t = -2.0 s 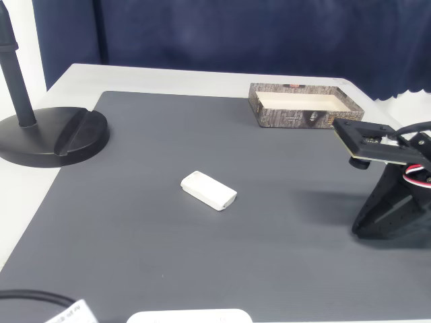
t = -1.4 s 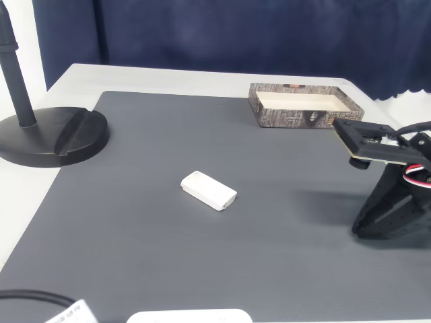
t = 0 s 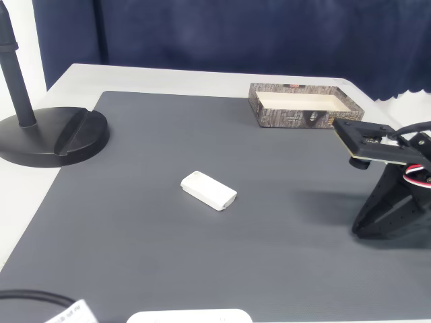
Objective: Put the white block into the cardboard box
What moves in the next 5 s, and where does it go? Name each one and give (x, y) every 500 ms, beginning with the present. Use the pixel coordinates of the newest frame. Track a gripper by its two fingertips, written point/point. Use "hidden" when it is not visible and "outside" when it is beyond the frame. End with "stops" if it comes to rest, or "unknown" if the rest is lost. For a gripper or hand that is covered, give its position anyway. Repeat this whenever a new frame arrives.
black gripper: (358, 236)/(353, 230) (357, 234)/(352, 229) (353, 230)/(348, 225) (336, 215)/(331, 209) (319, 199)/(315, 193) (287, 187)/(284, 182) (245, 178)/(245, 173) (213, 170)/(215, 166) (214, 167)/(217, 164) (216, 164)/(220, 161) (210, 170)/(219, 164)

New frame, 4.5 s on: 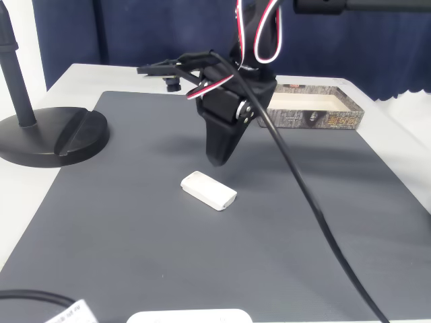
black gripper: (216, 164)/(220, 161) (210, 170)/(219, 164) (203, 176)/(217, 167) (198, 182)/(219, 167) (193, 188)/(222, 165) (193, 194)/(222, 170) (194, 200)/(222, 175) (195, 207)/(223, 180) (195, 206)/(221, 181) (196, 205)/(220, 182) (198, 203)/(216, 183)

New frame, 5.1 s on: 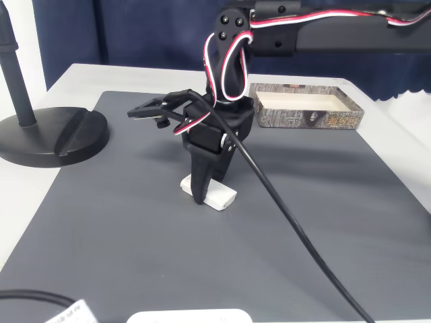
white block: (209, 190) (218, 186) (227, 181) (258, 150) (295, 113) (309, 92) (309, 88) (309, 92) stops
black gripper: (199, 203)/(215, 183) (209, 197)/(224, 178) (219, 192)/(233, 173) (251, 159)/(264, 142) (289, 119)/(299, 105) (304, 98)/(312, 85) (304, 94)/(311, 82) (304, 98)/(311, 85) (305, 100)/(310, 88) (310, 98)/(306, 85) (312, 99)/(303, 85)

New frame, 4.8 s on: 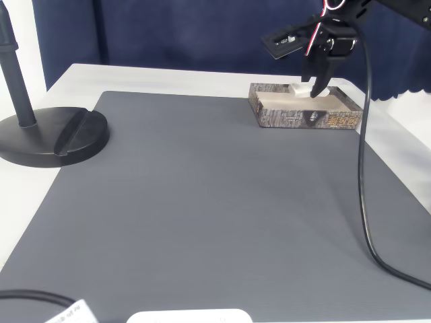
white block: (309, 90) (305, 95) (302, 101) (299, 105) (297, 107) stops
black gripper: (313, 97)/(304, 83) (310, 101)/(301, 88) (306, 106)/(298, 94) (303, 110)/(295, 97) (303, 110)/(291, 96) (304, 110)/(288, 95) (300, 95)/(291, 85) (297, 80)/(294, 75) (305, 105)/(302, 101) (315, 141)/(311, 136) (335, 162)/(331, 156)

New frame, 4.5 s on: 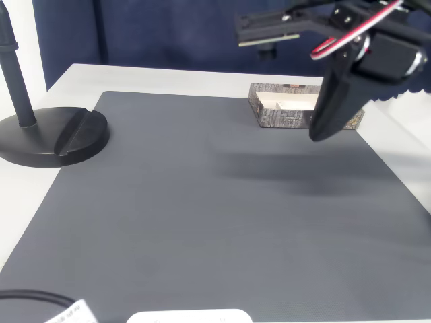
white block: (295, 108) (295, 108) (295, 108) (295, 108) (295, 108) (295, 108) (295, 108) (295, 108) (295, 108) (196, 109) (32, 110)
black gripper: (315, 141)/(311, 136) (335, 162)/(331, 156) (355, 182)/(350, 177) (370, 201)/(364, 195) (362, 212)/(357, 206) (355, 222)/(350, 216) (352, 229)/(346, 223) (354, 232)/(349, 226) stops

